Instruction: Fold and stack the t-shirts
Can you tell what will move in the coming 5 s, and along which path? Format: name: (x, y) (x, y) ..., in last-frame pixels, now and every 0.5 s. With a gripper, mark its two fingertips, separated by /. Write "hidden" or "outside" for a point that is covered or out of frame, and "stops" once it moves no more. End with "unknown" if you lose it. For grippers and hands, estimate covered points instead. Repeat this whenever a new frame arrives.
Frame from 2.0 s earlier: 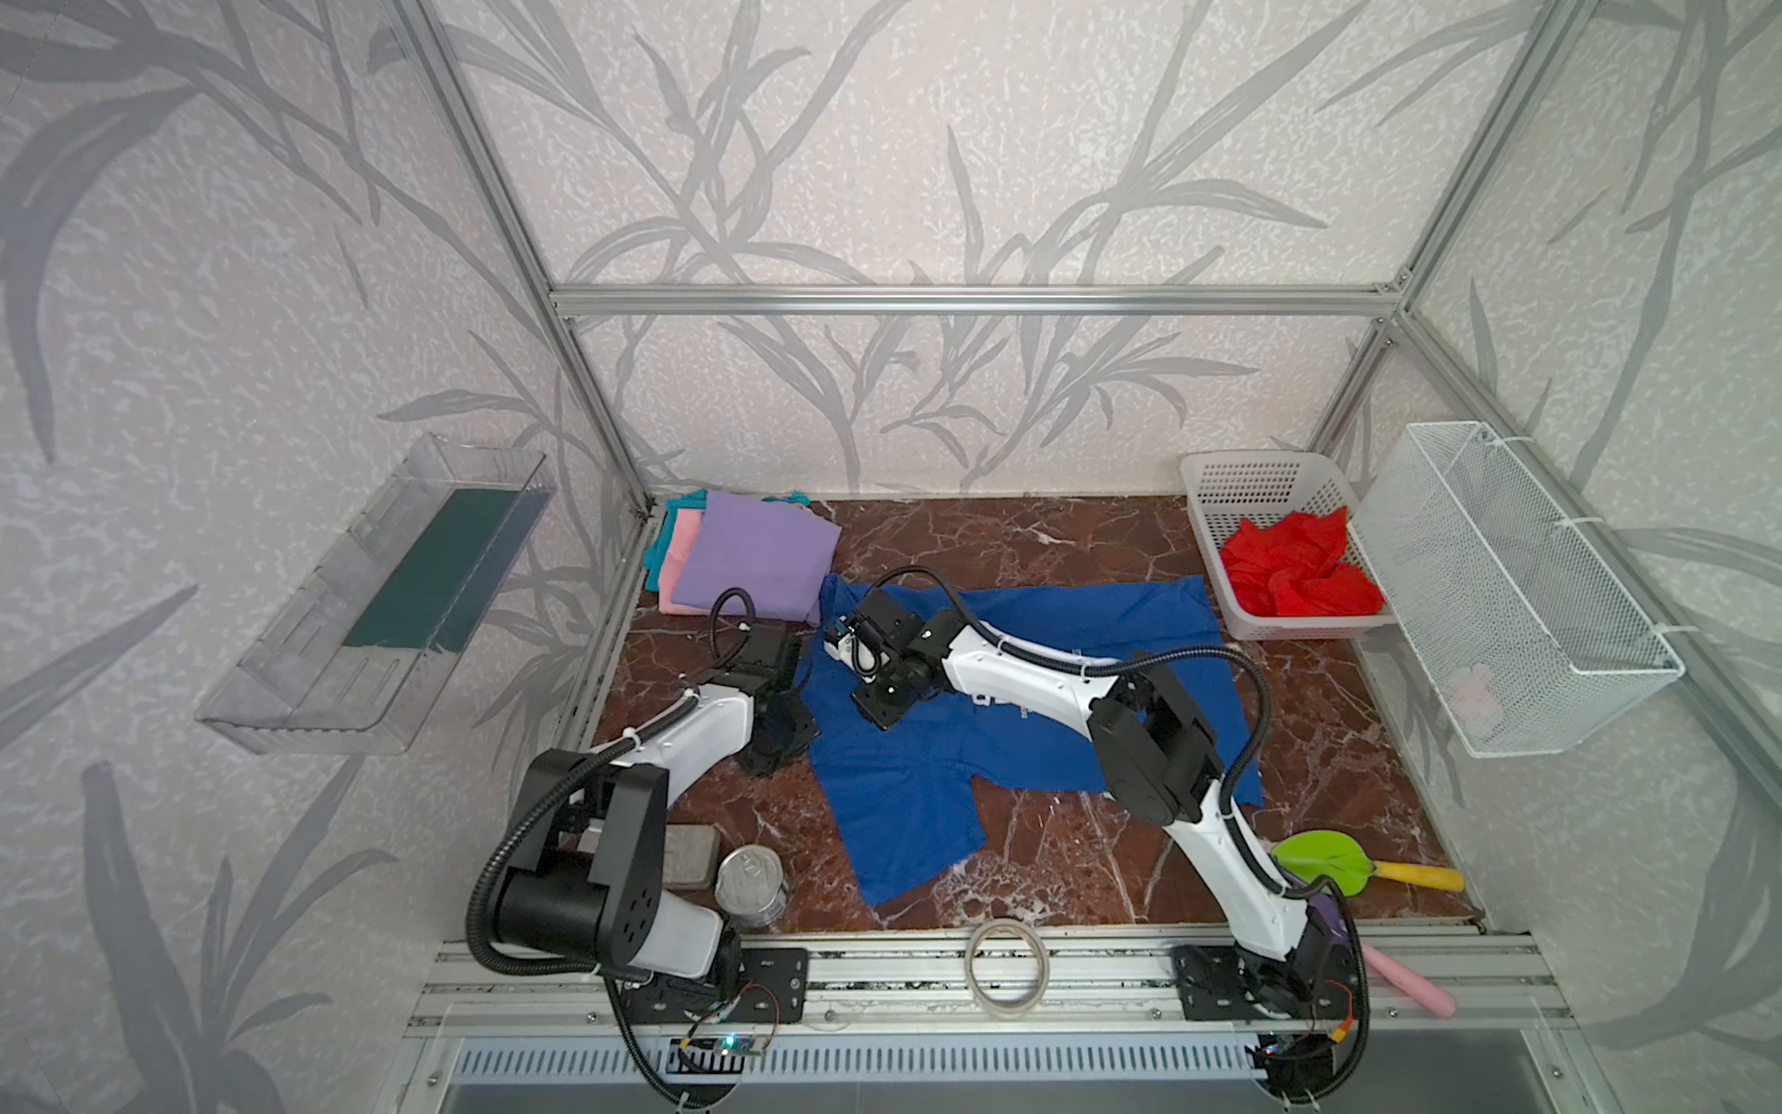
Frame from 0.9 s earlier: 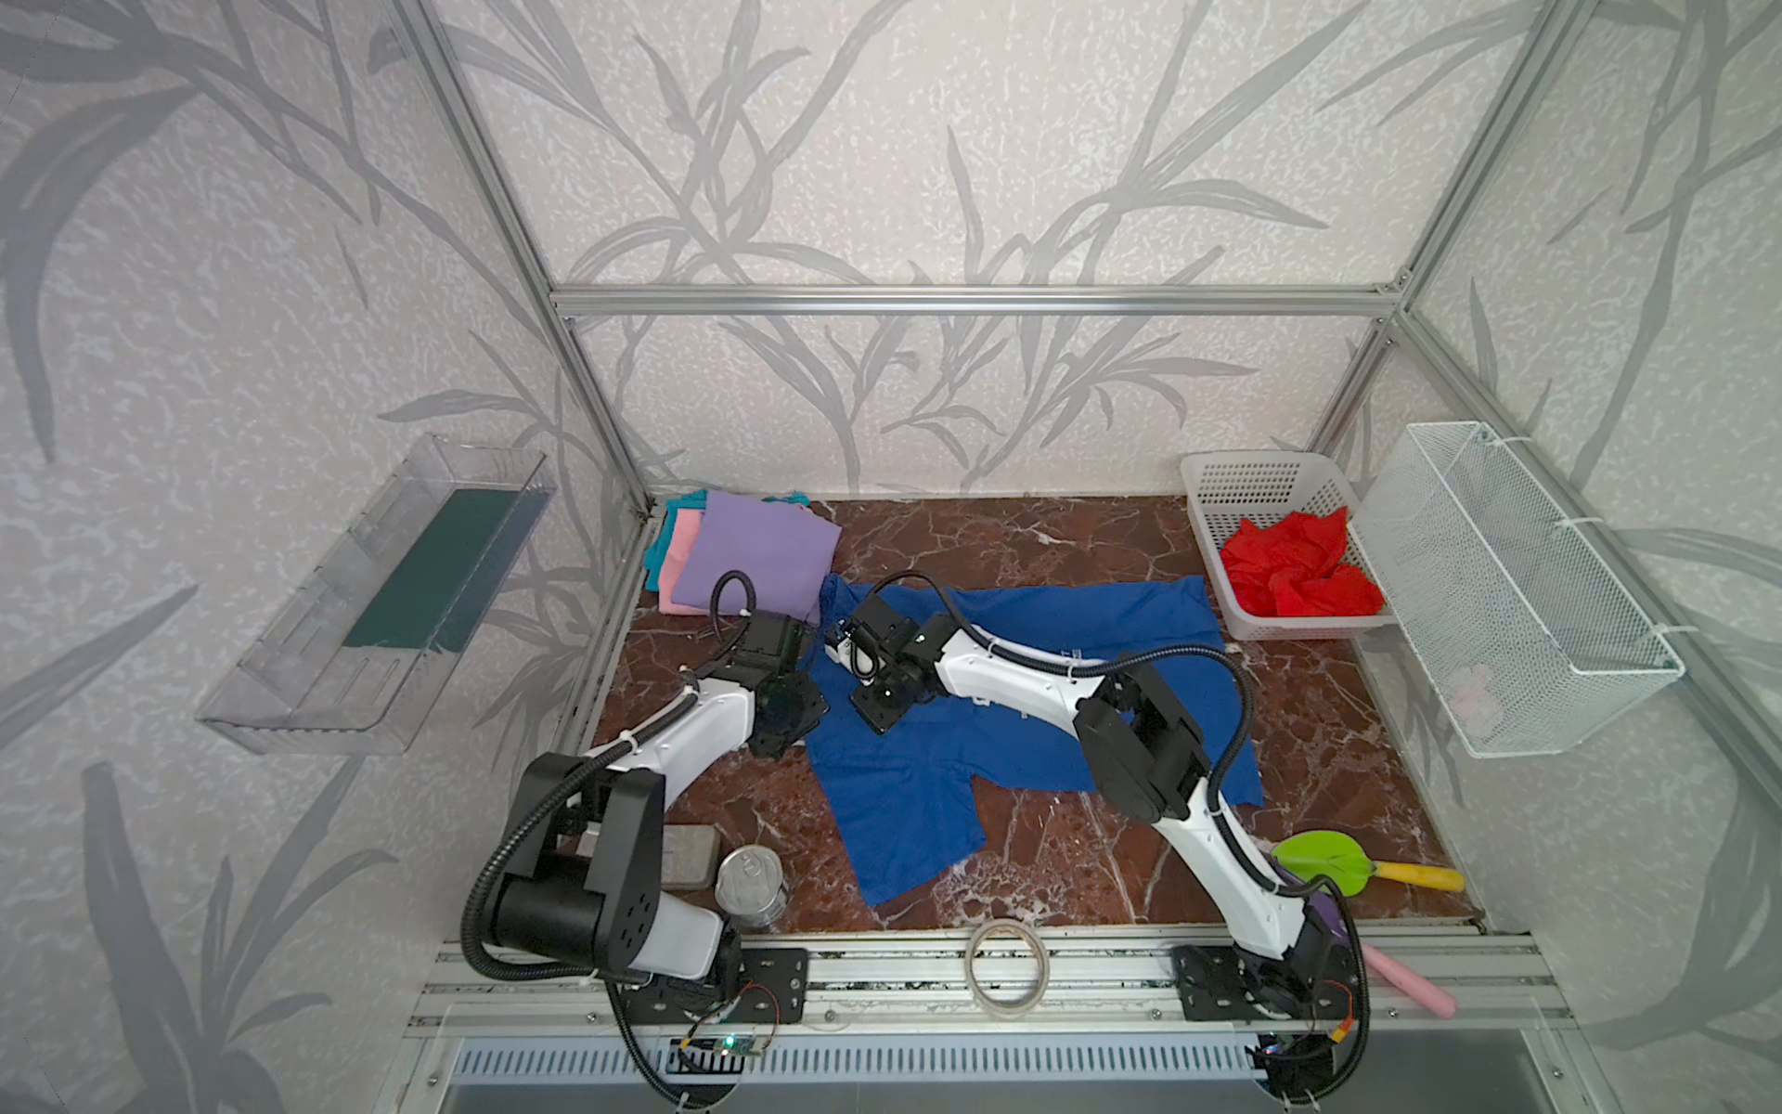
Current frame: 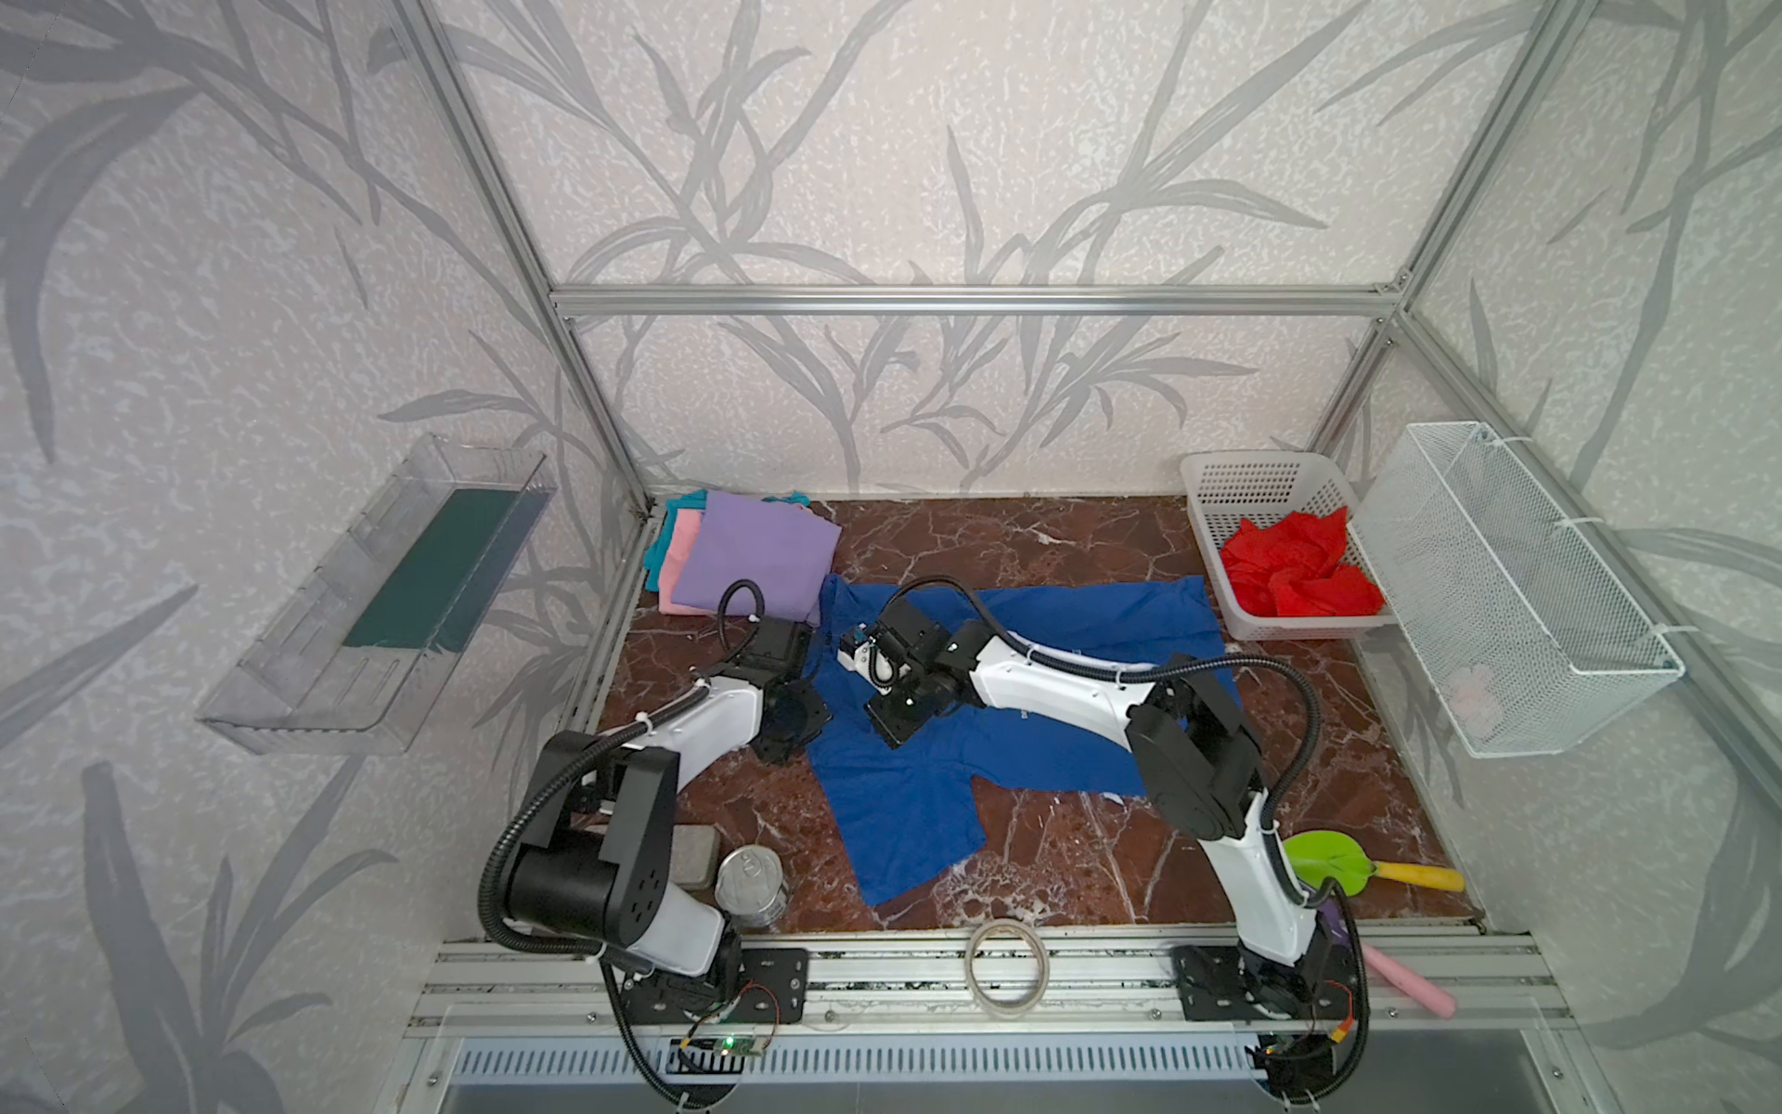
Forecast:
robot's left gripper: (802, 736)/(808, 732) (797, 742)/(802, 738) (794, 739)/(815, 727) (785, 812)/(820, 798) (804, 842)/(843, 826) (821, 875)/(862, 865) (854, 872)/(854, 872) (876, 765)/(876, 764) (834, 860)/(875, 860) (854, 885)/(877, 884) (877, 842)/(878, 842)
robot's right gripper: (874, 726)/(874, 726) (875, 769)/(885, 758) (960, 720)/(976, 708) (1159, 738)/(1204, 751) (1194, 746)/(1263, 779) (1208, 758)/(1261, 797) (1218, 752)/(1220, 754) (1229, 747)/(1230, 747) stops

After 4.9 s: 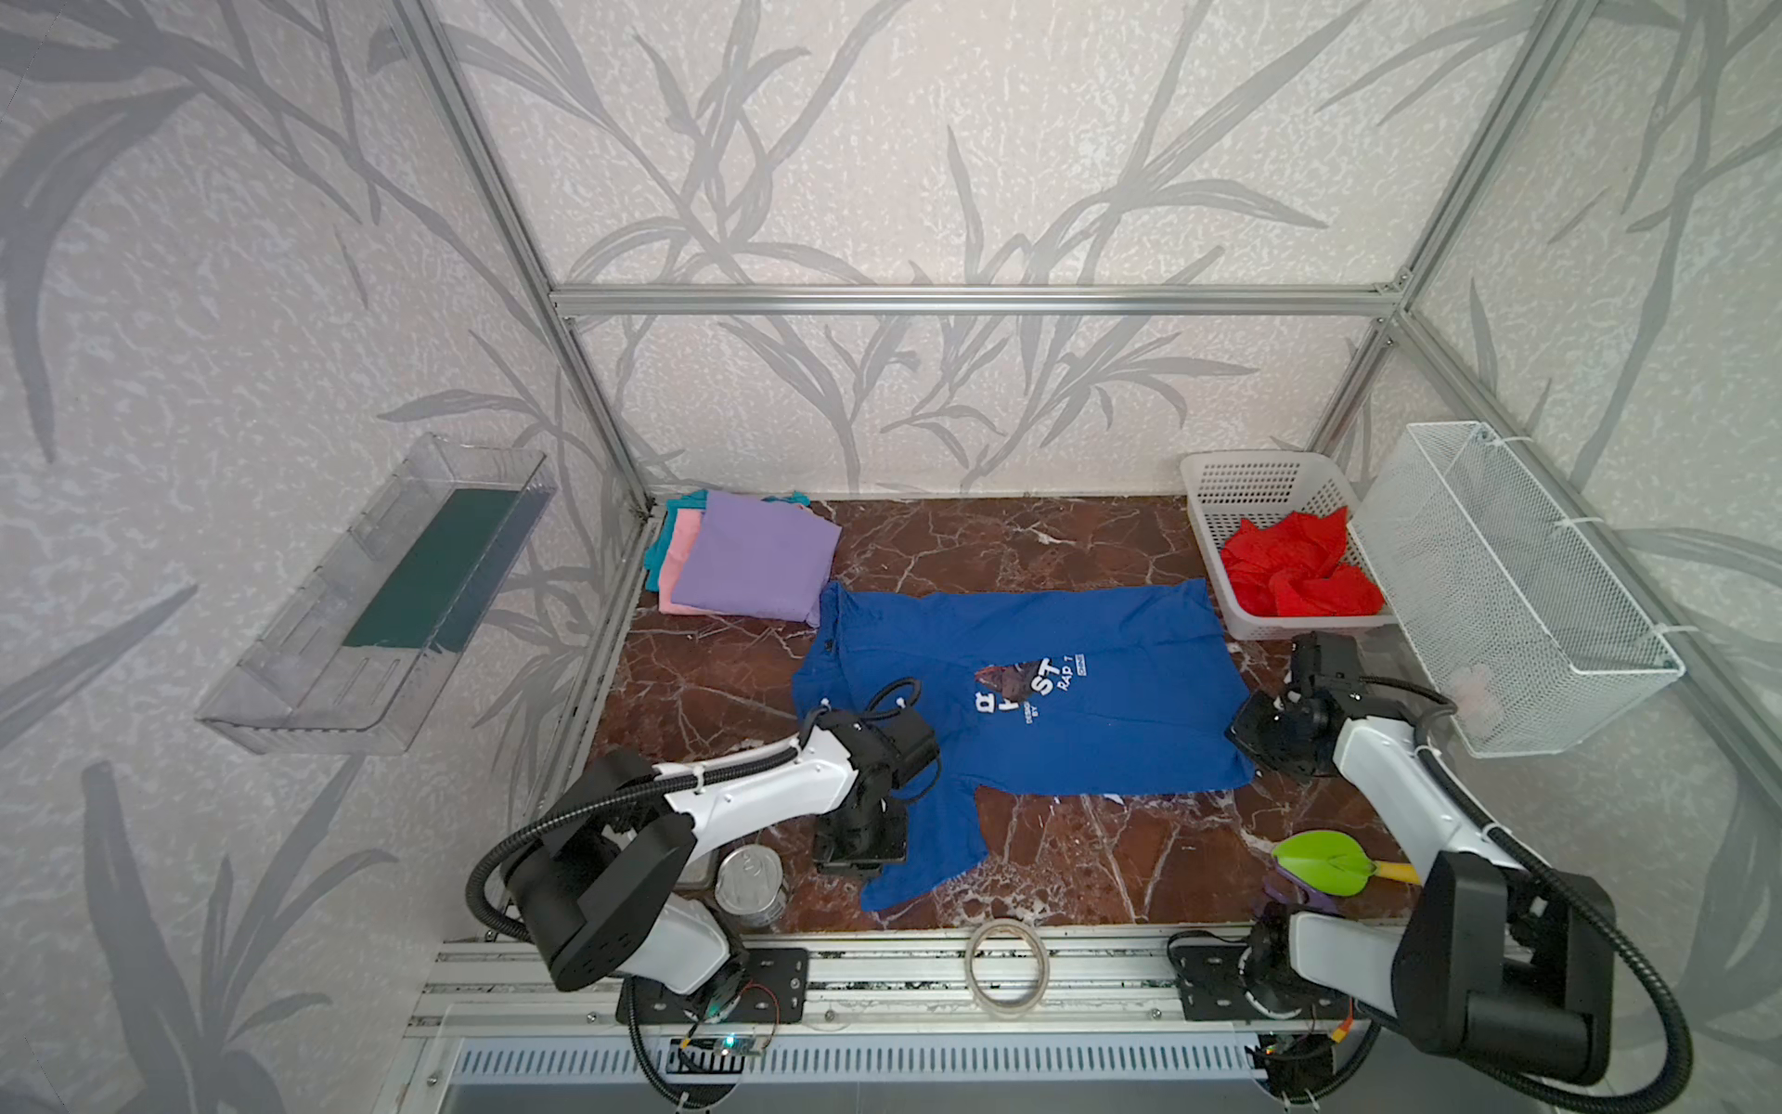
blue t-shirt: (1008, 710) (1025, 688) (1025, 673) (1024, 661) (1022, 657) (1022, 657) (1022, 657) (1022, 657) (1022, 657) (1031, 665) (1055, 685)
robot's left gripper: (868, 877)/(869, 877) (868, 708)/(868, 708) (879, 626)/(880, 626) (867, 595)/(867, 595) (856, 586)/(880, 577) (848, 645)/(861, 641) (825, 703)/(850, 694) (816, 704)/(840, 695) (813, 701)/(836, 692) (868, 662)/(888, 656) (890, 654)/(905, 650)
robot's right gripper: (1242, 743)/(1242, 744) (1234, 729)/(1235, 729) (1230, 722)/(1231, 723) (1233, 696)/(1234, 697) (1230, 680)/(1246, 702) (1178, 720)/(1181, 721) (1130, 702)/(1135, 703) (1147, 669)/(1153, 671) (1162, 644)/(1170, 645) (1153, 710)/(1156, 711) (1140, 752)/(1143, 753)

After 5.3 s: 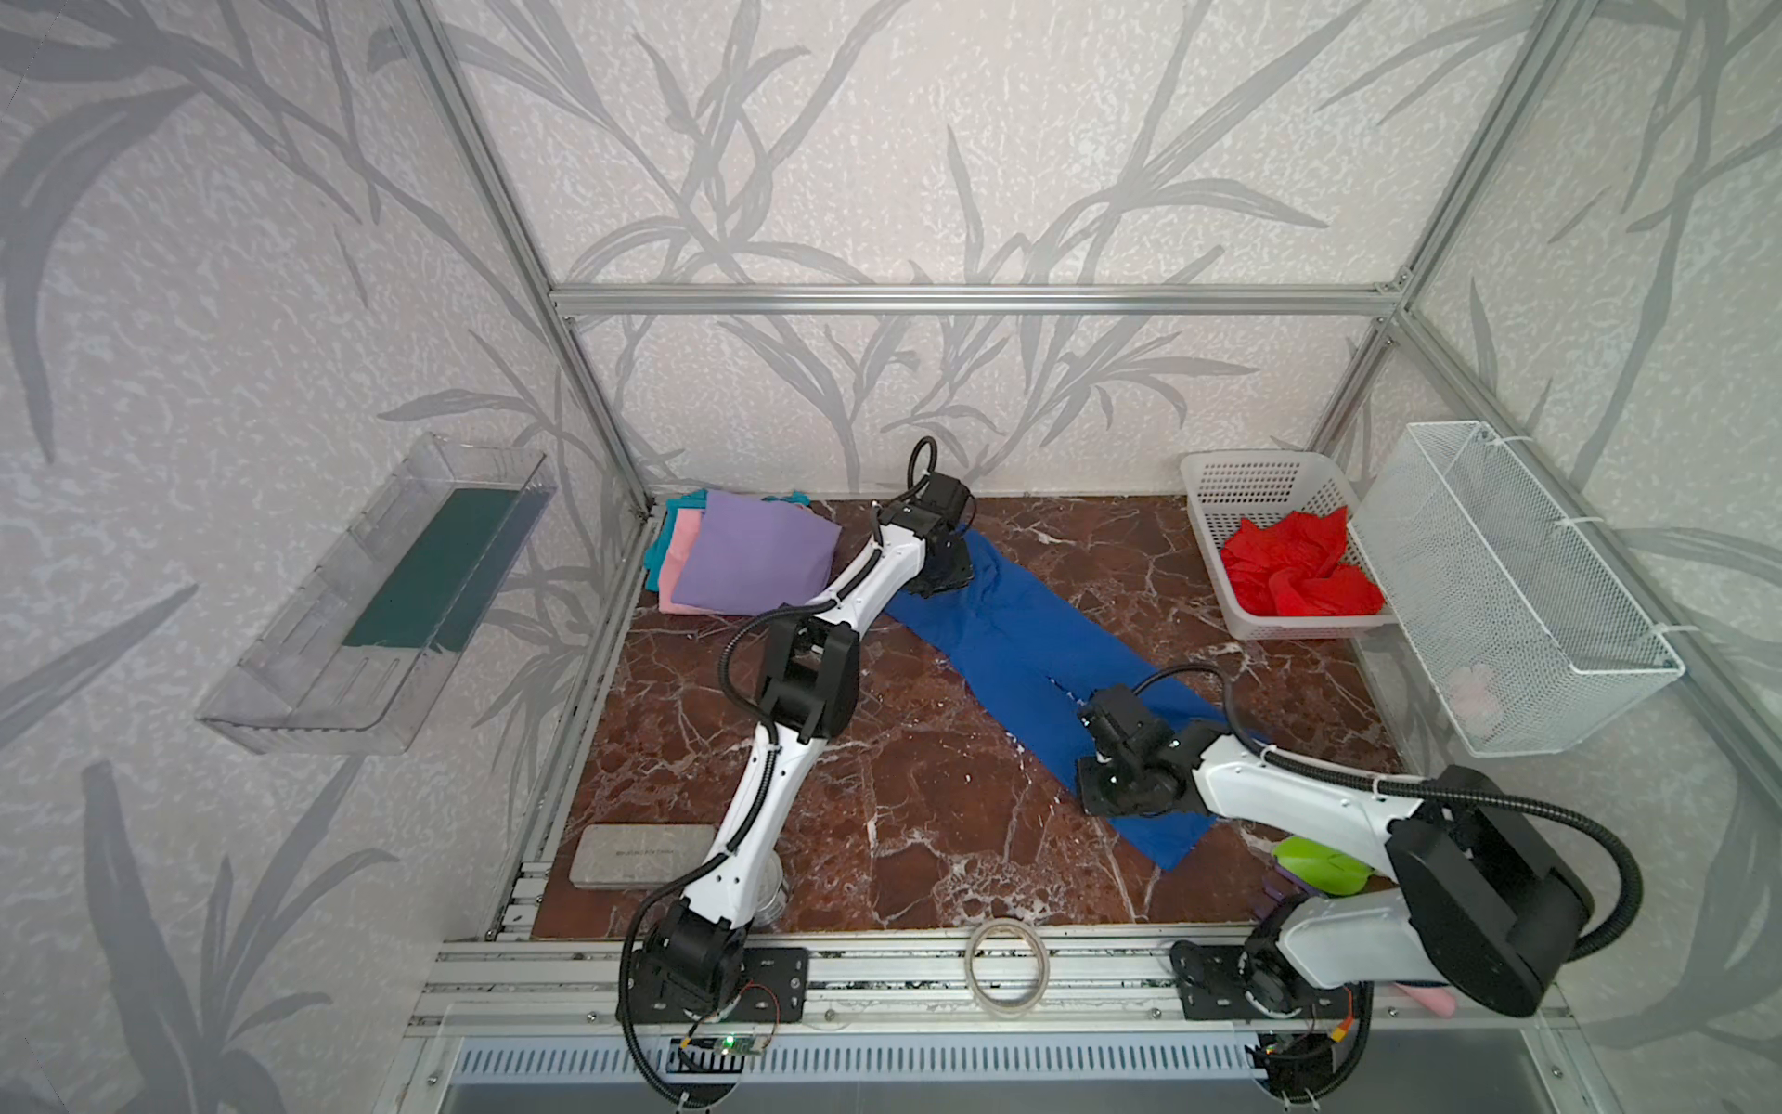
robot's left gripper: (943, 586)/(961, 582) (951, 538)/(972, 533) (920, 547)/(940, 542) (918, 576)/(936, 571) (910, 574)/(928, 568) (901, 567)/(918, 561) (896, 567)/(918, 560) (916, 575)/(932, 572) (910, 580)/(910, 580) (889, 577)/(890, 576) (890, 564)/(891, 564)
robot's right gripper: (1089, 797)/(1091, 797) (1004, 666)/(1008, 665) (1023, 574)/(1025, 575) (1002, 578)/(1011, 583) (1021, 580)/(1022, 581) (1044, 574)/(1046, 575) (1053, 601)/(1067, 608) (1002, 665)/(1002, 665) (955, 620)/(955, 620) (947, 648)/(947, 648) (921, 665)/(921, 665)

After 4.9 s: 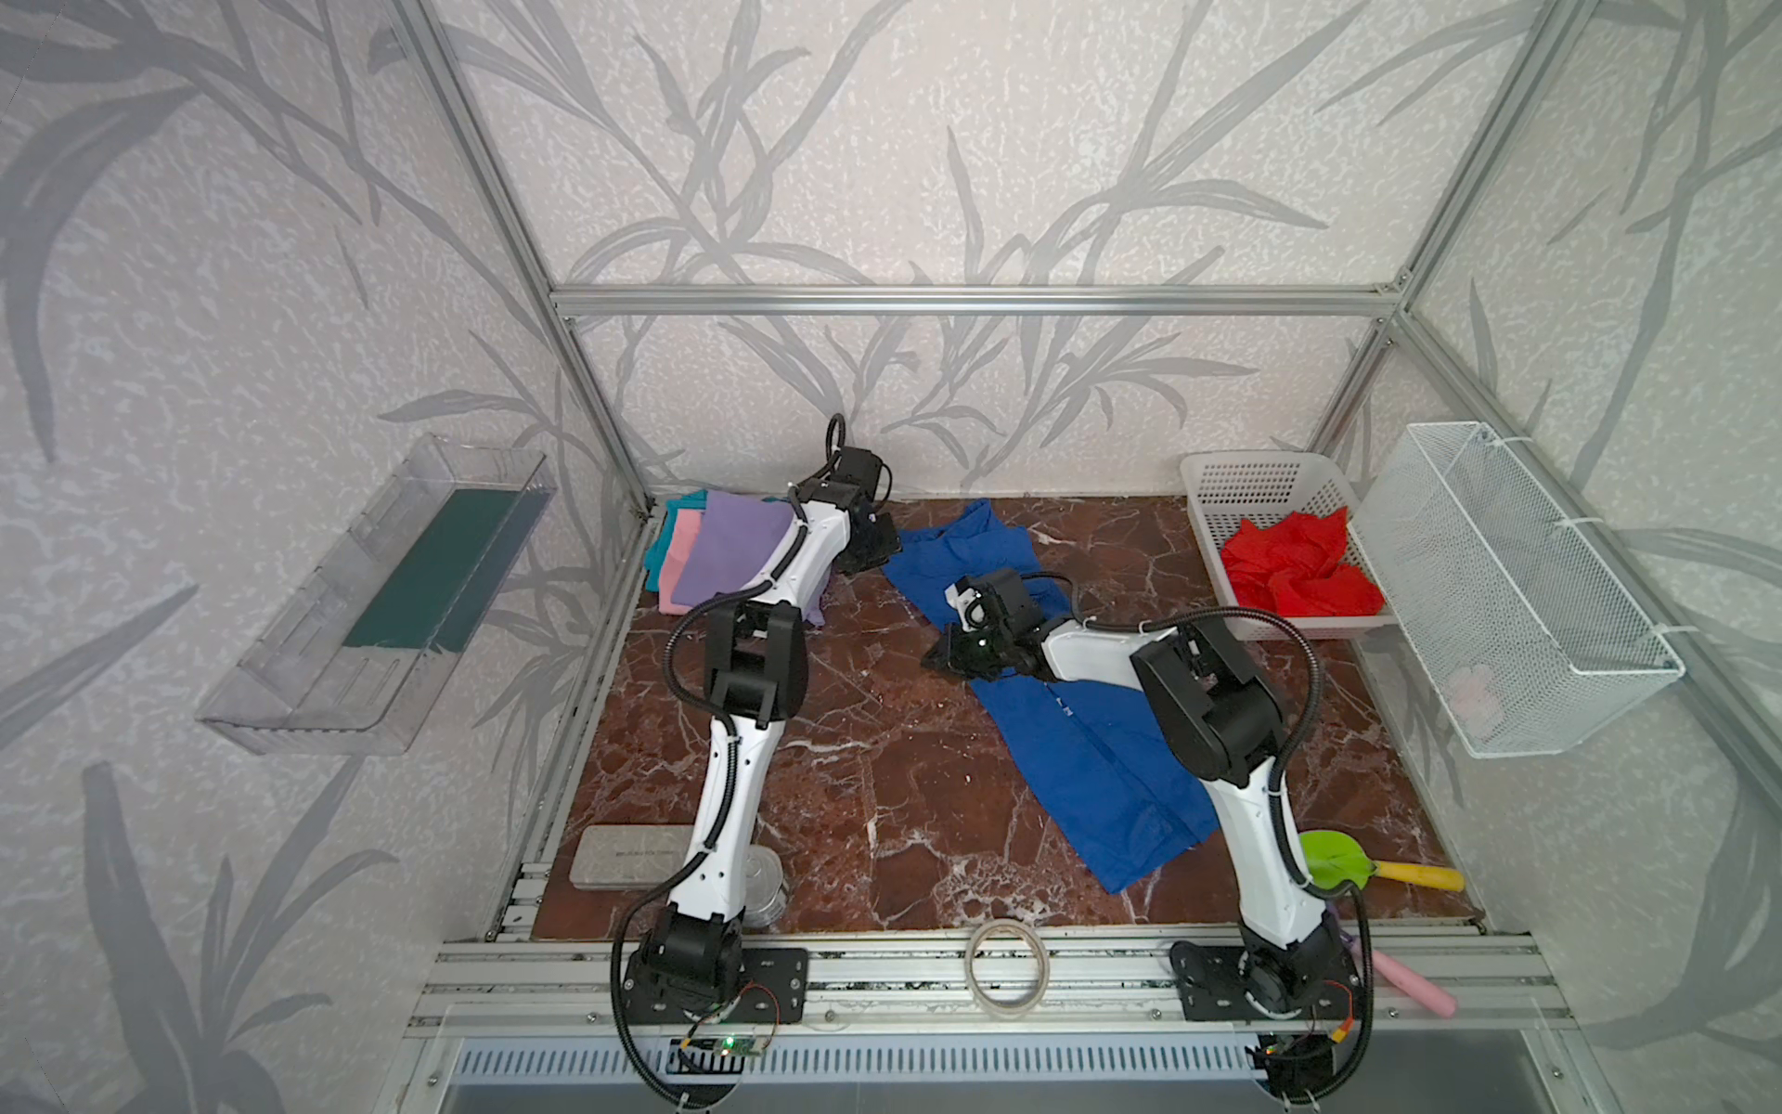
blue t-shirt: (1069, 702) (1071, 702) (1072, 702) (1074, 702) (1077, 703) (1080, 705) (1079, 708) (1064, 731) (1051, 738) (1050, 738) (1009, 715)
robot's left gripper: (886, 560)/(886, 560) (941, 603)/(942, 603) (951, 606)/(951, 606) (963, 618)/(963, 618) (914, 630)/(915, 630) (960, 573)/(961, 573) (935, 585)/(935, 585) (926, 564)/(927, 564) (950, 550)/(956, 547) (978, 608)/(986, 606) (979, 620)/(984, 618)
robot's right gripper: (923, 664)/(923, 664) (984, 603)/(984, 603) (1003, 635)/(1003, 635) (1010, 635)/(1010, 635) (1022, 633)/(1022, 633) (984, 648)/(984, 648) (987, 688)/(988, 688) (972, 730)/(972, 730) (950, 693)/(950, 693) (1089, 712)/(1089, 712) (1075, 720)/(1075, 720)

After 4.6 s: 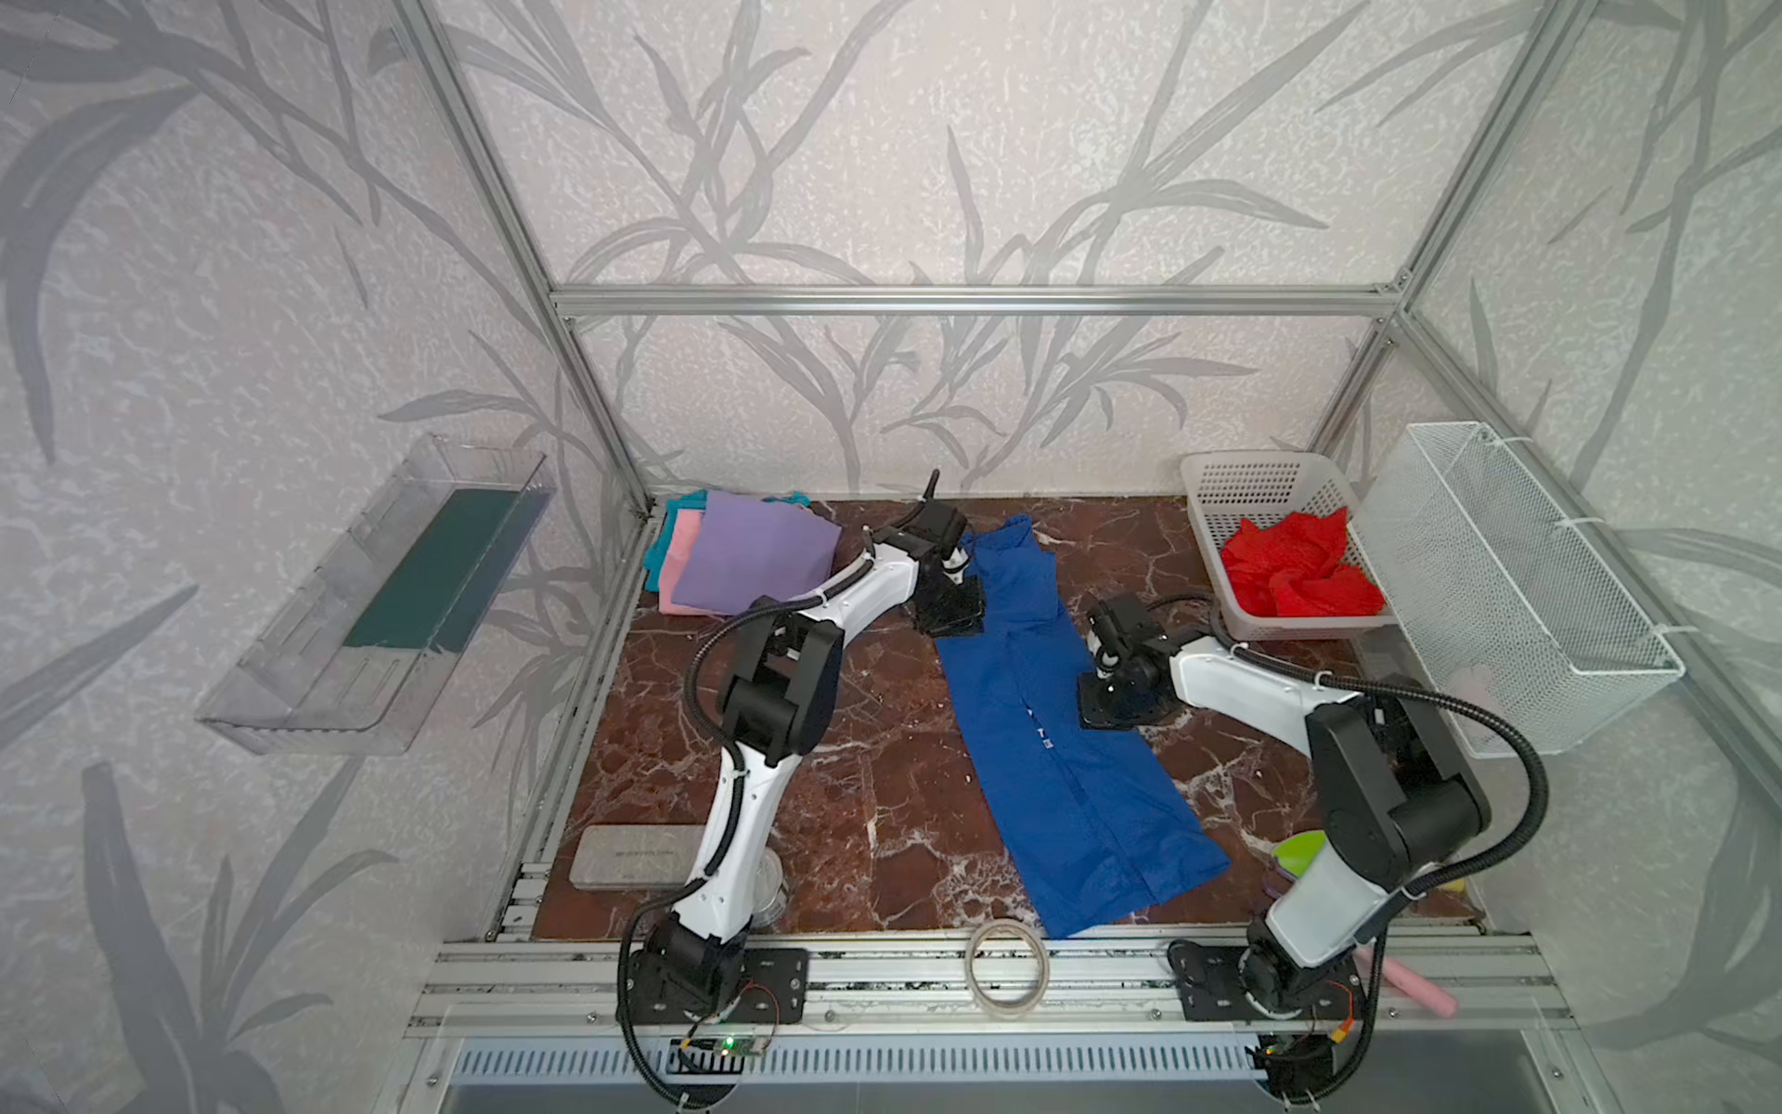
blue t-shirt: (1050, 738) (999, 709) (965, 687) (994, 696) stops
robot's left gripper: (976, 628)/(982, 627) (982, 607)/(987, 605) (939, 578)/(944, 576) (925, 572)/(938, 567) (900, 591)/(917, 584) (897, 726)/(909, 721) (937, 726)/(941, 724) (951, 732)/(954, 731) (948, 731)/(951, 730) (946, 771)/(952, 769) (939, 779)/(945, 776)
robot's right gripper: (1092, 719)/(1092, 719) (1055, 716)/(1055, 716) (1010, 703)/(1010, 703) (1045, 716)/(1045, 716) (1030, 790)/(1049, 780) (1011, 849)/(1024, 843) (996, 855)/(1013, 852) (1007, 844)/(1008, 844) (1012, 862)/(1019, 862) (1005, 827)/(1019, 823) (1043, 849)/(1061, 841)

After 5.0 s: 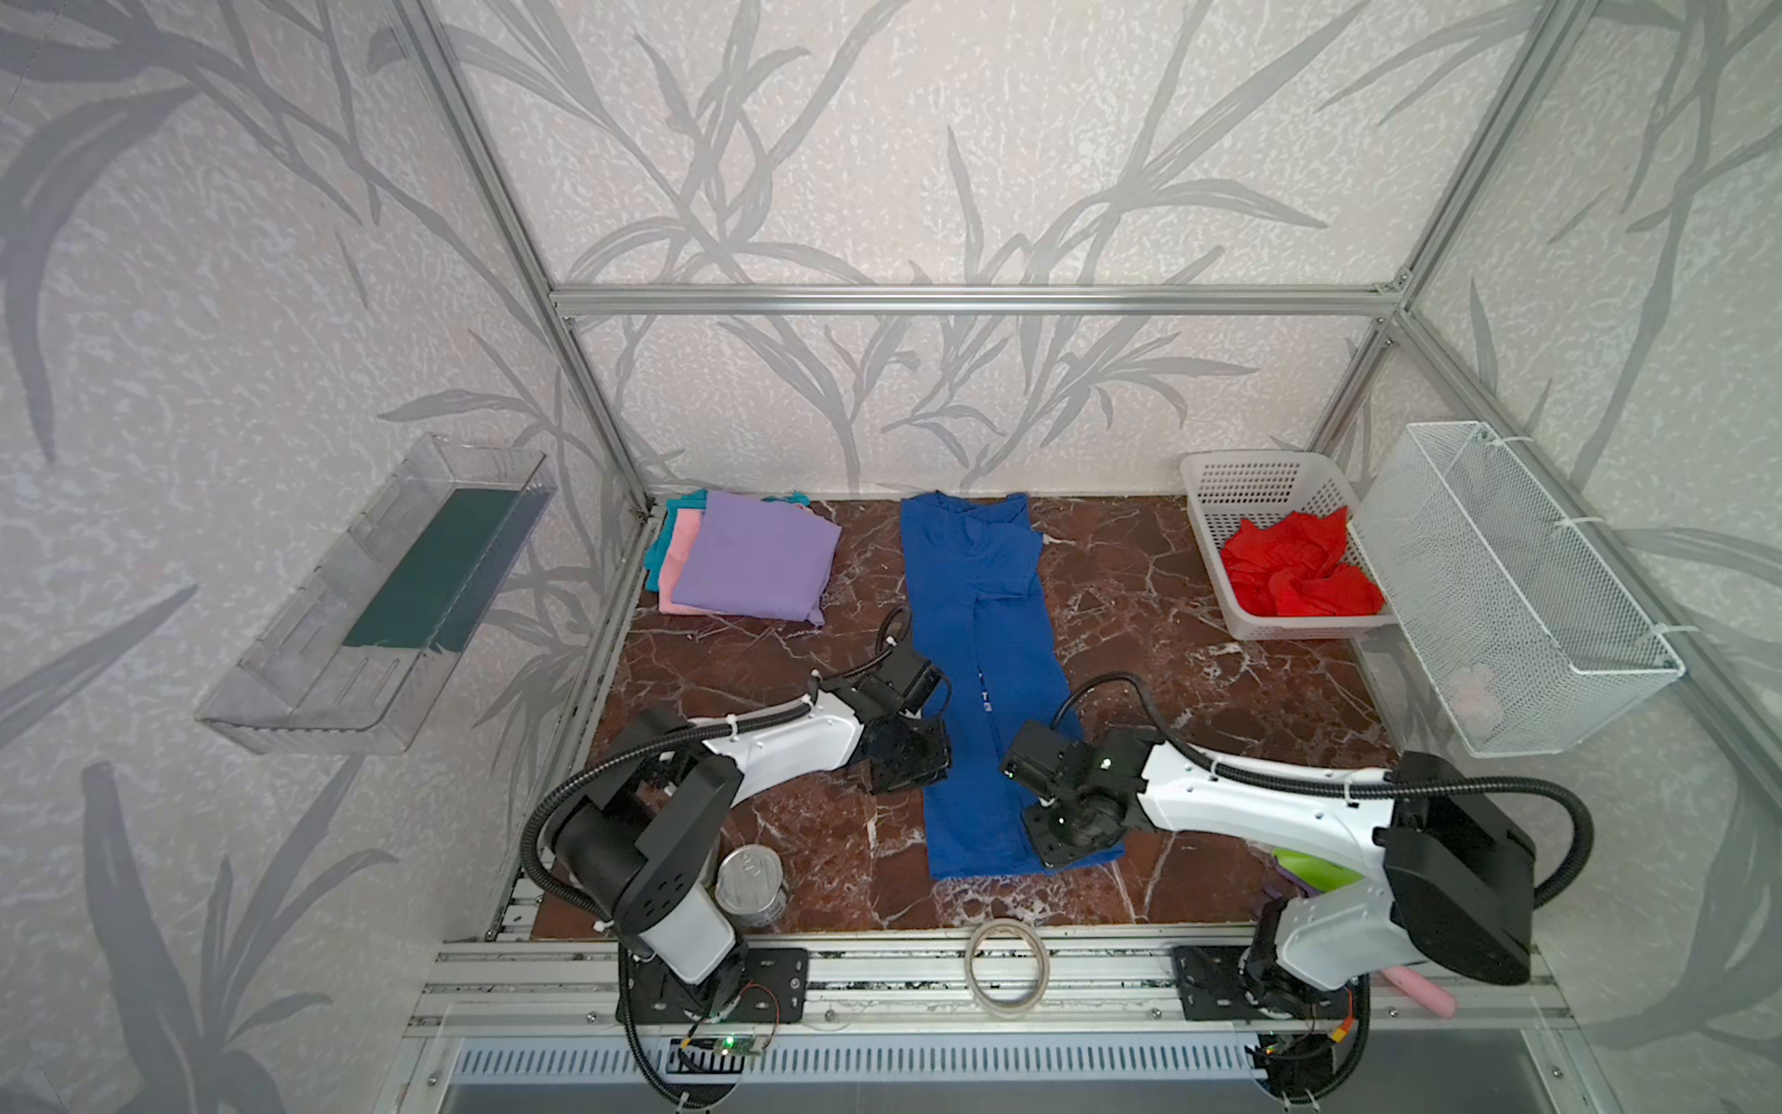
robot's left gripper: (939, 779)/(945, 776) (936, 781)/(942, 779) (935, 783)/(941, 780) (934, 784)/(940, 782) (934, 785)/(940, 783) (917, 801)/(930, 796) (878, 830)/(911, 822) (891, 854)/(928, 848) (893, 865)/(933, 861) (905, 863)/(946, 860) (932, 869)/(934, 869)
robot's right gripper: (1043, 849)/(1061, 841) (1035, 853)/(1039, 851) (1035, 859)/(1046, 853) (1038, 857)/(1039, 857) (1034, 853)/(1037, 852) (1008, 860)/(1022, 853) (1106, 836)/(1126, 836) (1093, 853)/(1110, 855) (1085, 856)/(1124, 860) (1091, 860)/(1129, 864) (1111, 864)/(1112, 864)

